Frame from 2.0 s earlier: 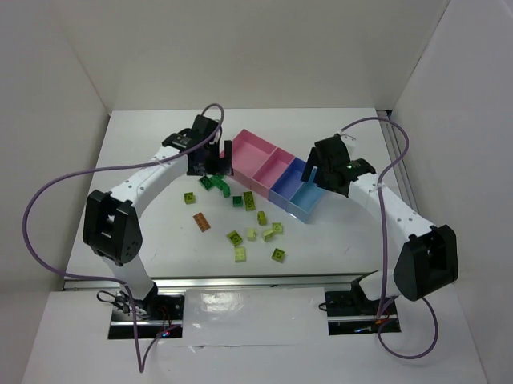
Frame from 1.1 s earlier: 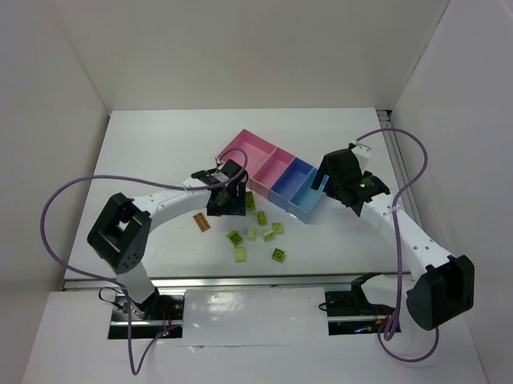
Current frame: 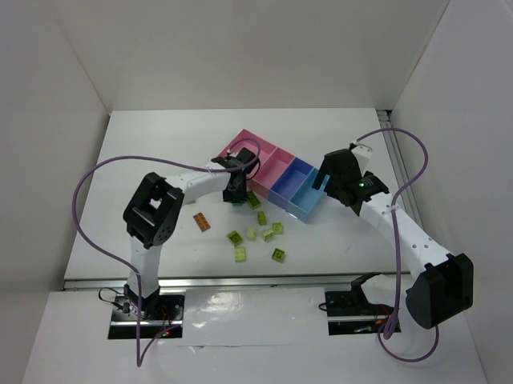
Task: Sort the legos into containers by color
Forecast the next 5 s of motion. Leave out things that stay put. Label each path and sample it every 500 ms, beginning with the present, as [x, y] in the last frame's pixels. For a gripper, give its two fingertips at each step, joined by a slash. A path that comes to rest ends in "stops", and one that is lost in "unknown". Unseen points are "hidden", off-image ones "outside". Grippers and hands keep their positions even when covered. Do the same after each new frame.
small dark green square brick: [237, 202] hidden hidden [255, 157] stops
small dark green brick: hidden [226, 191] [226, 191] [226, 191] [228, 189] [232, 167] [238, 150] [243, 144] stops
medium dark green brick: hidden [206, 183] [206, 183] [206, 183] [207, 184] [206, 183] [206, 183] [206, 183] [206, 183] [204, 183] [217, 166]
robot's left gripper: [233, 201]/[240, 201] [239, 170]/[246, 169] [229, 164]/[247, 164] [213, 188]/[231, 187] [224, 190]/[231, 189] [224, 177]/[227, 176] [234, 149]/[253, 146] [184, 180]/[201, 171] [196, 185]/[209, 178] [197, 182]/[202, 179] [211, 158]/[215, 156]
robot's right gripper: [322, 183]/[348, 194] [321, 184]/[347, 194] [323, 184]/[349, 196] [319, 189]/[345, 200] [319, 190]/[345, 200] [318, 191]/[344, 202] [318, 193]/[344, 204] [318, 193]/[344, 204] [317, 195]/[343, 205] stops

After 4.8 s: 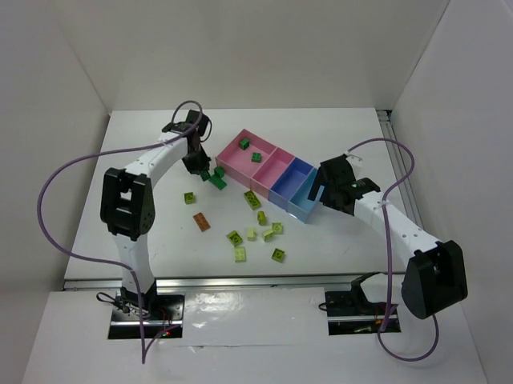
medium dark green brick: [204, 174] [239, 151] [248, 145] [248, 145] [250, 144] stops
small dark green square brick: [219, 171] [219, 171] hidden hidden hidden hidden hidden [261, 151] [265, 154] stops
robot's left gripper: [199, 173]/[203, 171] [225, 144]/[245, 135] [198, 176]/[223, 178] [204, 174]/[222, 178] [207, 171]/[219, 174] [213, 171]/[218, 172] [214, 151]/[219, 152] [225, 141]/[246, 144] [202, 180]/[224, 172] [209, 191]/[227, 182] [213, 186]/[218, 184]

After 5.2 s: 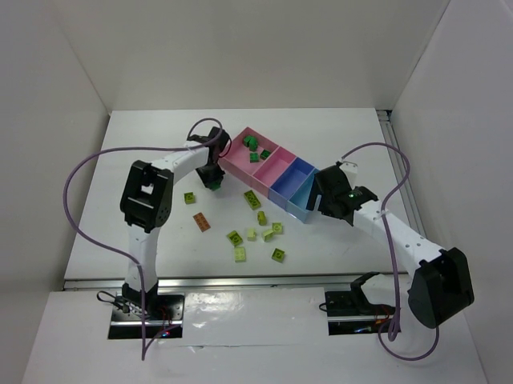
long dark green brick: [213, 183] hidden [244, 154] stops
narrow olive green brick: [261, 218] [261, 218] [261, 218] [261, 218] [261, 218] [257, 217] [261, 211] hidden [272, 175] hidden hidden
robot's left gripper: [210, 187]/[214, 185] [225, 143]/[232, 142] [225, 147]/[248, 145] [190, 159]/[214, 155] [187, 171]/[209, 166] [189, 175]/[211, 170] [189, 176]/[211, 171] [187, 180]/[210, 174] stops
robot's right gripper: [314, 205]/[341, 212] [312, 205]/[339, 212] [305, 199]/[330, 205] [256, 214]/[279, 212] [250, 218]/[268, 216] [252, 212]/[258, 211] [257, 206]/[262, 205] [270, 164]/[275, 164] [267, 162]/[278, 161] [250, 196]/[269, 191] [245, 207]/[261, 201]

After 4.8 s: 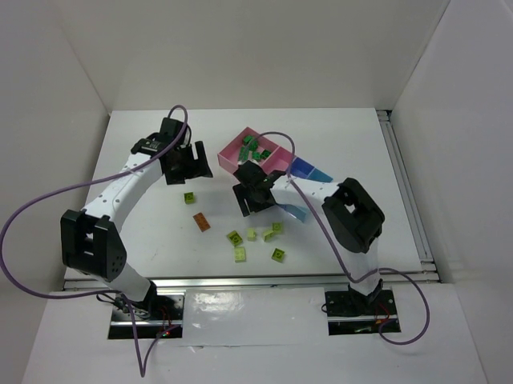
olive green square brick: [189, 198] [189, 198] [189, 198] [189, 198] [192, 195] [195, 191] hidden [273, 170] [273, 170] [273, 170] hidden
robot's left gripper: [185, 181]/[208, 175] [183, 181]/[206, 175] [176, 187]/[201, 180] [175, 202]/[198, 197] [186, 201]/[192, 199] [223, 174]/[229, 174] [265, 166]/[278, 167] [252, 162]/[273, 163] [222, 148]/[243, 148] [222, 153]/[243, 153] [207, 198]/[228, 196]
robot's right gripper: [247, 211]/[266, 204] [249, 204]/[257, 200] [267, 168]/[277, 167] [263, 167]/[284, 165] [272, 166]/[294, 166] [285, 171]/[309, 172] [294, 201]/[317, 203] [271, 248]/[292, 239] [269, 261]/[288, 251] [271, 253]/[283, 248] [265, 183]/[278, 182]

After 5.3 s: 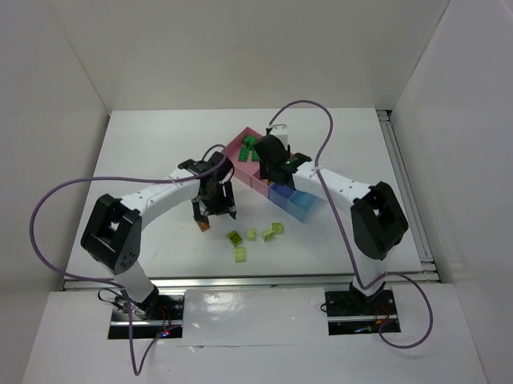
medium olive green brick: [235, 238] [235, 238] [235, 238] [233, 238] [241, 214] [258, 184] [264, 177] stops
robot's left gripper: [209, 222]/[231, 217] [218, 232]/[240, 226] [226, 238]/[243, 231] [222, 243]/[237, 237] [229, 233]/[236, 230] [261, 171]/[268, 168] [259, 167]/[276, 162] [218, 165]/[237, 159] [214, 176]/[233, 169] [210, 178]/[228, 171] [194, 217]/[216, 208]
robot's right gripper: [268, 171]/[281, 170] [261, 159]/[283, 159] [284, 155]/[307, 157] [291, 166]/[314, 168] [293, 167]/[317, 169] [295, 185]/[319, 188] [284, 214]/[307, 213] [262, 244]/[281, 235] [259, 234]/[267, 230] [264, 214]/[274, 211] [281, 180]/[297, 180]

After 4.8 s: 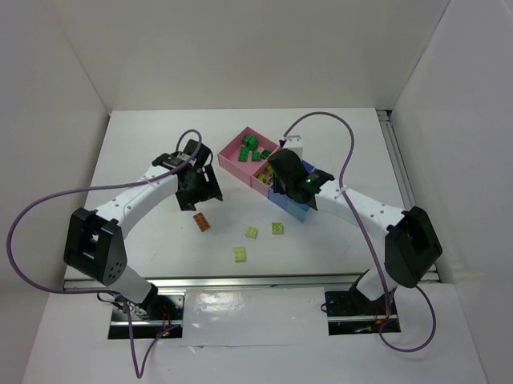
pale lime square brick: [277, 228] [277, 228] [277, 228] hidden hidden hidden [294, 176] [294, 176] [294, 176] hidden [297, 171]
pale lime square brick: [252, 232] [252, 232] [252, 232] [252, 232] [252, 232] [252, 232] [252, 232] [252, 232] hidden hidden [297, 181]
robot's left gripper: [196, 208]/[218, 200] [192, 216]/[215, 207] [186, 210]/[209, 200] [185, 214]/[208, 204] [184, 217]/[206, 207] [182, 217]/[205, 207] [173, 214]/[195, 203] [173, 214]/[195, 203] [173, 214]/[195, 202] [173, 213]/[195, 202] [171, 209]/[194, 198]
robot's right gripper: [278, 183]/[288, 182] [271, 183]/[293, 182] [270, 228]/[291, 226] [270, 223]/[279, 223] [276, 181]/[286, 182] [268, 180]/[288, 180] [242, 228]/[264, 221] [244, 234]/[259, 229] [250, 225]/[260, 222] [278, 177]/[289, 177] [267, 187]/[285, 184]

